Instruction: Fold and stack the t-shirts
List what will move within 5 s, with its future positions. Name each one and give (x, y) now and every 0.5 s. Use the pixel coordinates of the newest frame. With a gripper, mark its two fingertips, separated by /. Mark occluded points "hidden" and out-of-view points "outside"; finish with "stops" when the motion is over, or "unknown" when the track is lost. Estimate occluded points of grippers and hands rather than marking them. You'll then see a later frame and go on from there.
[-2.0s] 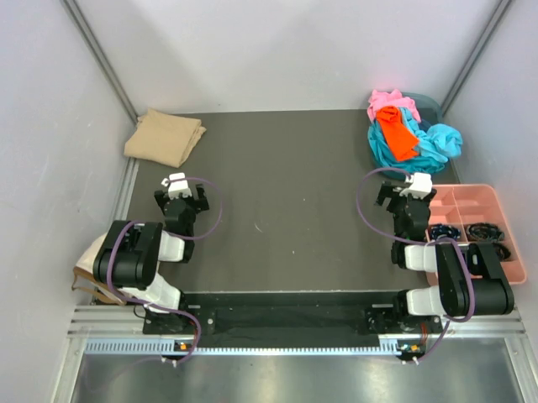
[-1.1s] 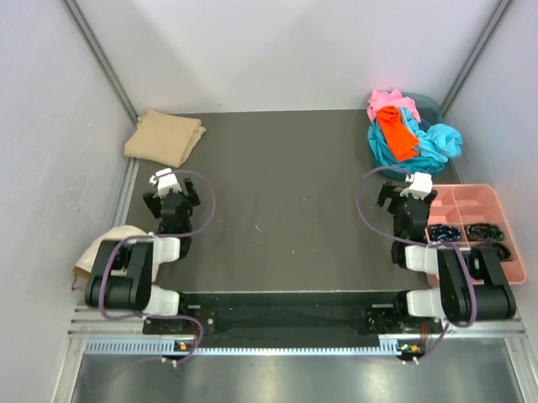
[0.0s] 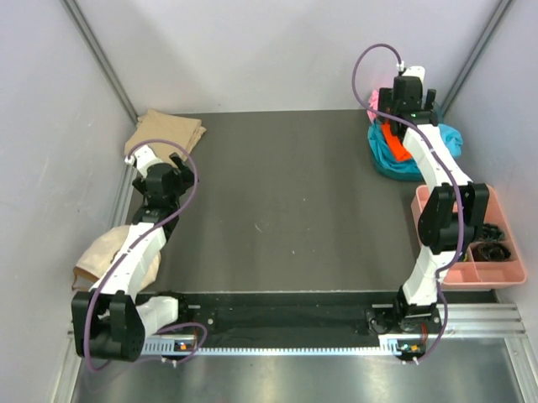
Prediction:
orange t-shirt: (397, 133) (397, 133) (397, 133) (396, 133) (398, 95) (366, 140) (333, 188) (305, 228) stops
turquoise t-shirt: (432, 139) (432, 139) (432, 139) (432, 139) hidden hidden hidden (419, 125) stops
robot's left gripper: (163, 187)/(187, 170) (164, 188)/(187, 172) (163, 189)/(187, 172) (165, 191)/(188, 175) (168, 190)/(191, 175) (172, 193)/(194, 178) (174, 193)/(196, 179) (217, 198)/(237, 192) (240, 237)/(259, 236) (251, 248)/(264, 249) (256, 240)/(256, 240)
robot's right gripper: (388, 116)/(418, 117) (380, 119)/(410, 119) (367, 123)/(389, 122) (382, 122)/(382, 122) (392, 48)/(393, 48) (317, 60)/(318, 60) (323, 164)/(323, 164) (329, 181)/(329, 181) (330, 184)/(330, 184) (330, 185)/(331, 185) (336, 183)/(336, 183)

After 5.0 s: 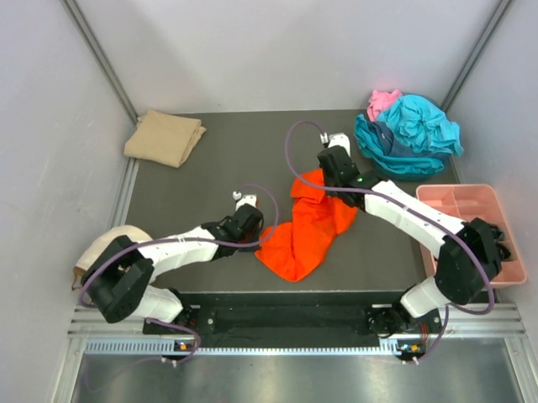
orange t-shirt: (308, 228) (298, 201) (297, 199) (293, 196) (288, 190) (262, 202) (235, 253) (247, 259) stops
robot's left gripper: (257, 243)/(257, 243) (234, 171)/(234, 171) (197, 165)/(197, 165) (186, 163)/(186, 163) (176, 156)/(176, 156) (135, 148)/(135, 148) (176, 134)/(176, 134) (230, 147)/(230, 147) (226, 136)/(226, 136) (222, 141)/(222, 141) (220, 142)/(220, 142)
robot's right gripper: (335, 184)/(335, 184) (352, 177)/(352, 177) (363, 182)/(364, 182) (361, 188)/(361, 188) (360, 177)/(360, 177) (365, 187)/(365, 187) (338, 196)/(368, 193) (326, 212)/(353, 211) (298, 267)/(319, 254) (289, 307)/(307, 294) (272, 309)/(288, 298)

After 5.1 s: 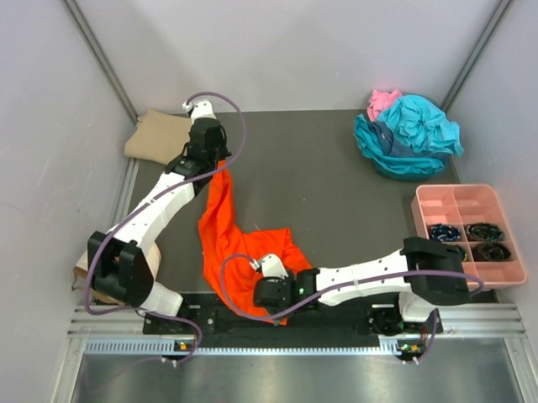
orange t-shirt: (250, 261) (249, 259) (252, 253) (267, 236) (268, 220) (261, 218) (250, 216) (245, 218) (253, 223) (271, 207) (270, 207)
robot's left gripper: (219, 144)/(219, 144) (217, 148)/(217, 148) (213, 150)/(213, 150) (191, 137)/(191, 137) (141, 125)/(141, 125) (89, 144)/(89, 144) (116, 141)/(116, 141) (68, 137)/(68, 137) (229, 92)/(229, 92) (259, 115)/(259, 115) (248, 113)/(267, 107)
robot's right gripper: (274, 312)/(289, 301) (281, 315)/(286, 311) (297, 297)/(297, 297) (345, 193)/(345, 193) (372, 179)/(372, 179) (422, 178)/(422, 178) (388, 198)/(388, 198) (397, 221)/(397, 221) (355, 187)/(355, 187) (339, 200)/(339, 200) (349, 202)/(349, 202)

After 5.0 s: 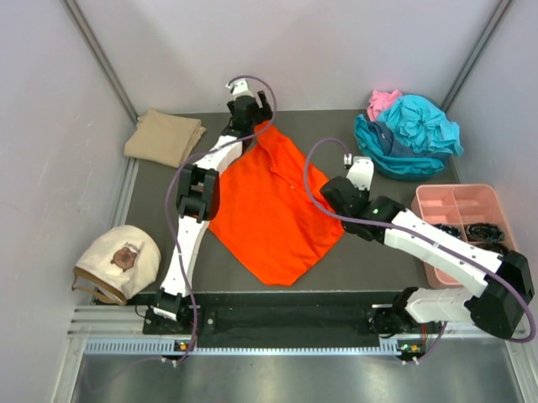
orange t-shirt: (270, 207) (270, 207) (270, 207) (270, 207) (270, 207) (266, 198) (260, 185) (260, 178) stops
robot's left gripper: (248, 113)/(267, 107) (232, 127)/(256, 117) (223, 178)/(249, 171) (206, 186)/(229, 178) (222, 194)/(223, 193) (223, 185)/(223, 185) (216, 152)/(216, 152) (228, 137)/(228, 137) (227, 137)/(240, 132) (215, 157)/(237, 148) (208, 188)/(233, 177)
robot's right gripper: (349, 202)/(349, 202) (370, 213)/(370, 213) (366, 212)/(366, 212) (362, 213)/(362, 213) (361, 213)/(361, 213) (360, 215)/(360, 215) (354, 221)/(354, 221) (350, 226)/(350, 226) (348, 219)/(371, 226) (330, 228)/(354, 225) (325, 242)/(346, 235)

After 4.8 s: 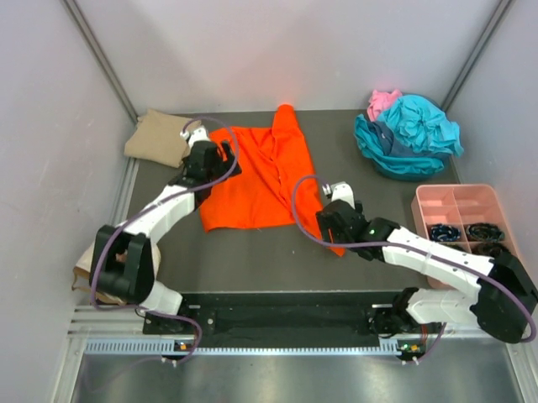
robot's left gripper: (211, 174)/(236, 164) (207, 195)/(232, 185) (208, 196)/(233, 186) (210, 197)/(235, 187) (210, 197)/(235, 187) (206, 201)/(232, 192) (201, 238)/(225, 223) (210, 242)/(230, 225) (213, 234)/(229, 215) (203, 231)/(219, 210) (195, 235)/(212, 214)
robot's right gripper: (327, 233)/(349, 227) (325, 257)/(344, 249) (334, 250)/(348, 245) (338, 249)/(345, 246) (342, 250)/(346, 249) (344, 249)/(344, 249) (335, 245)/(335, 245) stops

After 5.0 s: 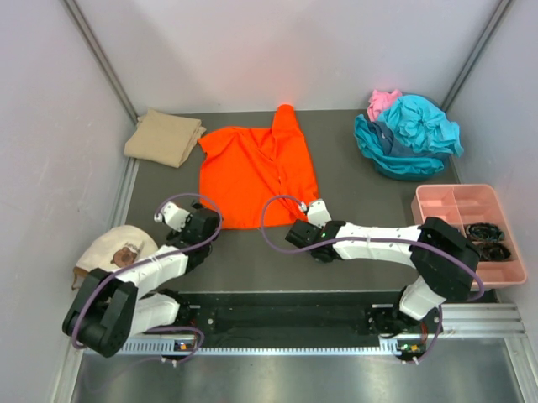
robot's left gripper: (195, 235)/(211, 214) (206, 225)/(215, 215) (201, 233)/(213, 220) (201, 239)/(216, 222) (211, 240)/(225, 219) (219, 225)/(227, 203) (199, 234)/(208, 211) (197, 234)/(206, 212) (202, 230)/(205, 223) (204, 227)/(204, 227) (197, 191)/(197, 191)
robot's right gripper: (333, 244)/(333, 244) (334, 245)/(334, 245) (334, 245)/(334, 245) (333, 245)/(333, 245) (332, 244)/(332, 244) (333, 245)/(333, 245) (333, 245)/(333, 245) (333, 245)/(333, 245) (333, 245)/(333, 245) (332, 244)/(332, 244) (338, 223)/(338, 223)

